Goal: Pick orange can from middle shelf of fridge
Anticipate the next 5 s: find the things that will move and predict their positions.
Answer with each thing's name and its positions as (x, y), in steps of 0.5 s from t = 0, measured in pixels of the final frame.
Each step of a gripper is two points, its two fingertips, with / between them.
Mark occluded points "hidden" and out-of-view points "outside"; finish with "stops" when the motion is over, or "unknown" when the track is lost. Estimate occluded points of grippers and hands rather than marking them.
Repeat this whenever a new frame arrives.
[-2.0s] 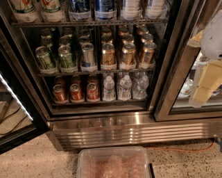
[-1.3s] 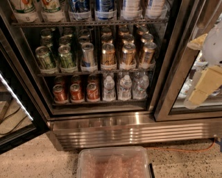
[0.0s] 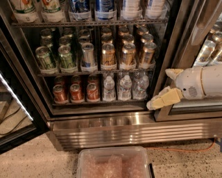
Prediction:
robot gripper: (148, 106)/(166, 71) (144, 95)/(169, 65) (143, 90)/(166, 65) (144, 87)/(160, 68) (139, 85)/(155, 67) (131, 84)/(151, 64) (128, 85)/(153, 61) (123, 84)/(146, 66) (122, 82)/(148, 66) (123, 78)/(155, 64) (125, 75)/(152, 63)

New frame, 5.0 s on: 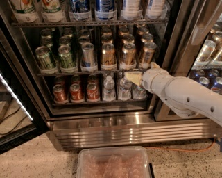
orange can: (147, 54) (147, 54) (146, 53) (146, 53) (146, 54) (146, 54) (146, 54) (146, 54) (145, 49) (143, 43) (142, 37)
robot gripper: (125, 75)/(152, 63) (125, 67)/(153, 57) (126, 62)/(155, 51) (130, 59)/(156, 49) (134, 55)/(156, 47) (137, 55)/(155, 50) (137, 56)/(155, 50) (137, 56)/(155, 50) (136, 51)/(154, 46) (134, 45)/(153, 40) (133, 39)/(152, 34)

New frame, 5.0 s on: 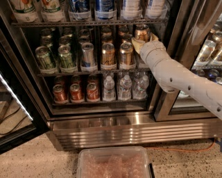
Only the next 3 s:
orange can: (142, 37) (146, 41) (149, 45) (153, 48) (155, 49) (157, 48) (160, 47)
robot gripper: (133, 39)/(152, 34) (136, 43)/(156, 37) (140, 48)/(160, 40) (143, 50)/(161, 42) (144, 51)/(163, 42) (145, 50)/(165, 41) (146, 49)/(166, 40)

